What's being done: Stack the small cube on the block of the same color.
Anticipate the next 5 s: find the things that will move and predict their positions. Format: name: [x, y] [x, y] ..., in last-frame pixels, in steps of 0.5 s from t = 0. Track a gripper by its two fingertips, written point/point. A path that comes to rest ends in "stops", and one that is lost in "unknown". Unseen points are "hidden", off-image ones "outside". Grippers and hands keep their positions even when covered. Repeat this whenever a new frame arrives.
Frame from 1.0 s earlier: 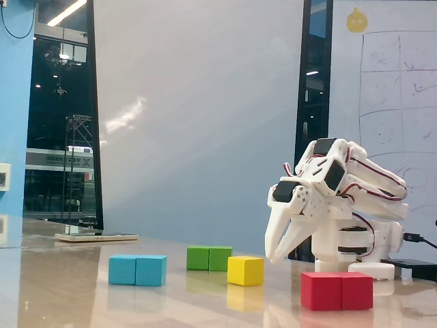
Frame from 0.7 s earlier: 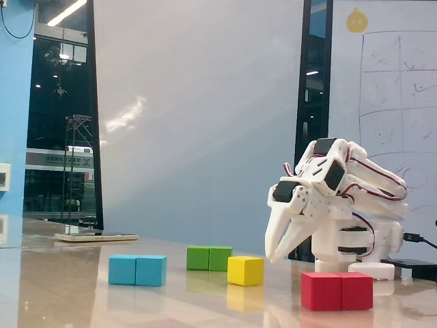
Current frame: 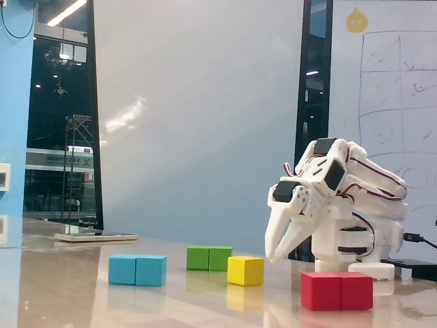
gripper: [271, 254]/[271, 254] [271, 254]/[271, 254] [271, 254]/[271, 254] [270, 252]/[270, 252] [252, 172]/[252, 172] [215, 164]/[215, 164] [239, 204]/[239, 204] [223, 203]/[223, 203] [226, 207]/[226, 207] [243, 208]/[243, 208] [223, 206]/[223, 206]

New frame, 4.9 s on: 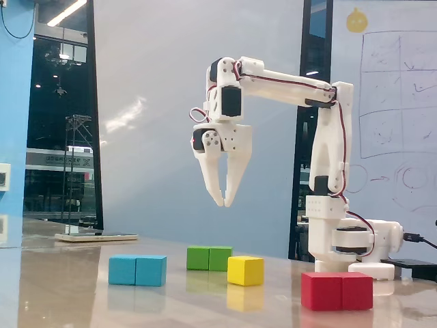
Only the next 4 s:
gripper: [217, 206]/[217, 206] [275, 210]/[275, 210] [237, 207]/[237, 207] [229, 200]/[229, 200] [246, 224]/[246, 224] [244, 232]/[244, 232] [259, 242]/[259, 242] [267, 251]/[267, 251] [267, 251]/[267, 251]

